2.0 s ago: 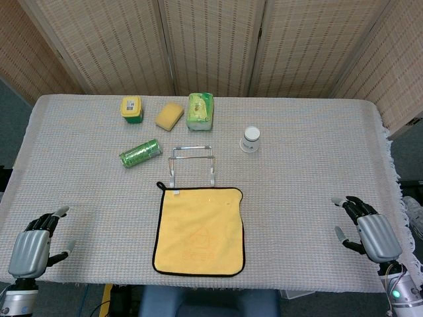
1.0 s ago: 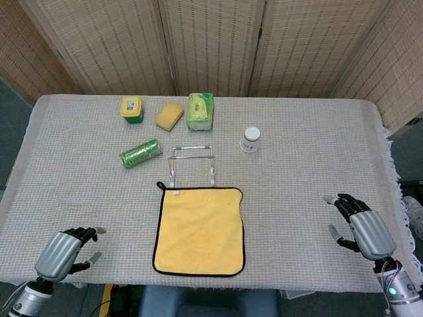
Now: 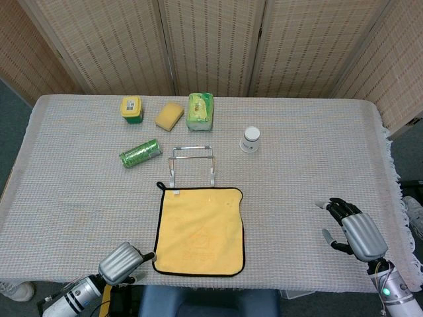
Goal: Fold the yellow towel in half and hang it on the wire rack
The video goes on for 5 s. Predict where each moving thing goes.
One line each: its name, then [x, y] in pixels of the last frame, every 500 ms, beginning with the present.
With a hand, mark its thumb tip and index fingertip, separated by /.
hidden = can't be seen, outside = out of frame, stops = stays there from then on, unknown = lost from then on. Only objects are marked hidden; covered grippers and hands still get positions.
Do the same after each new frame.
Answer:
left robot hand: [145, 274]/[155, 260] [149, 272]/[160, 258] [156, 269]/[165, 256] [158, 267]/[165, 256] [158, 266]/[164, 258] [158, 267]/[164, 259] [158, 268]/[163, 260] [158, 269]/[162, 261] [157, 268]/[162, 260] [158, 260]/[162, 252] [157, 253]/[160, 245]
right robot hand: [323, 229]/[316, 203] [325, 229]/[318, 203] [328, 230]/[321, 203] [327, 230]/[320, 203] [308, 239]/[300, 215] [270, 260]/[259, 244] [247, 274]/[235, 263] [241, 273]/[232, 265] [237, 271]/[229, 264] [236, 262]/[230, 257] [237, 259]/[232, 253]

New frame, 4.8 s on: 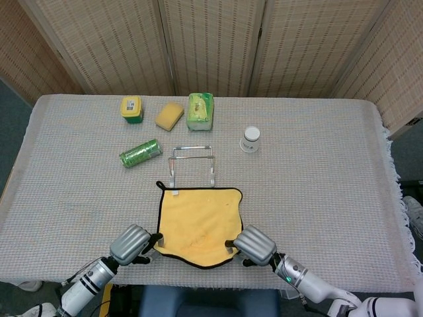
yellow towel with dark backing: [199, 225] [200, 225] [199, 219] [199, 213] [200, 210] stops
left robot hand: [158, 254]/[161, 246] [155, 252]/[158, 244] [157, 234]/[160, 226] [159, 217]/[161, 209] [159, 208]/[163, 197] [154, 203]/[160, 184] [143, 202]/[148, 173] [131, 206]/[136, 176] [127, 208]/[132, 178] stops
right robot hand: [235, 257]/[230, 252] [241, 262]/[236, 256] [237, 241]/[233, 236] [233, 223]/[231, 217] [231, 214]/[228, 208] [230, 207]/[228, 202] [232, 201]/[229, 196] [232, 199]/[224, 184] [237, 194]/[225, 168] [242, 198]/[235, 181] [244, 204]/[237, 194]

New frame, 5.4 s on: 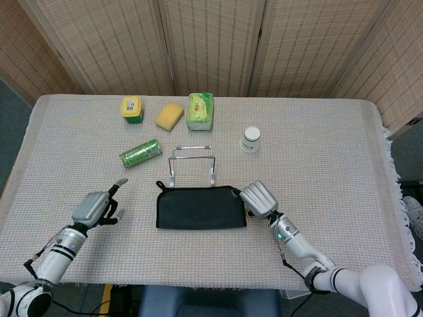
yellow towel with dark backing: [200, 208] [200, 208] [200, 208] [200, 208] [200, 208] [197, 204] [200, 186] [198, 170] [192, 163] [189, 159] [188, 158]
left robot hand: [124, 210]/[127, 180] [122, 210]/[125, 180] [122, 211]/[125, 180] [122, 211]/[126, 181] [120, 211]/[124, 182] [118, 210]/[122, 180] [115, 212]/[118, 182] [111, 214]/[115, 184] [110, 215]/[113, 185] [106, 217]/[110, 186] [101, 219]/[104, 189]
right robot hand: [243, 205]/[235, 196] [241, 204]/[233, 195] [244, 205]/[237, 197] [242, 209]/[235, 202] [236, 210]/[229, 205] [231, 198]/[223, 192] [217, 169]/[209, 163] [205, 147]/[197, 141] [197, 136]/[190, 129] [189, 130]/[181, 124] [184, 127]/[176, 121]

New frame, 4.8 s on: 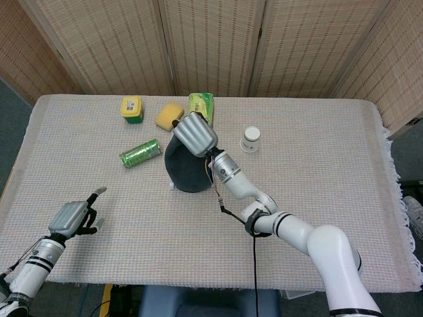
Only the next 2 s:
yellow towel with dark backing: [188, 159] [188, 161] [188, 169] stops
left robot hand: [103, 219]/[106, 188] [100, 219]/[103, 188] [100, 217]/[103, 187] [96, 210]/[98, 179] [88, 209]/[86, 176]
right robot hand: [184, 130]/[176, 124] [185, 126]/[174, 115] [185, 126]/[171, 103] [204, 145]/[189, 120] [271, 169]/[260, 141]

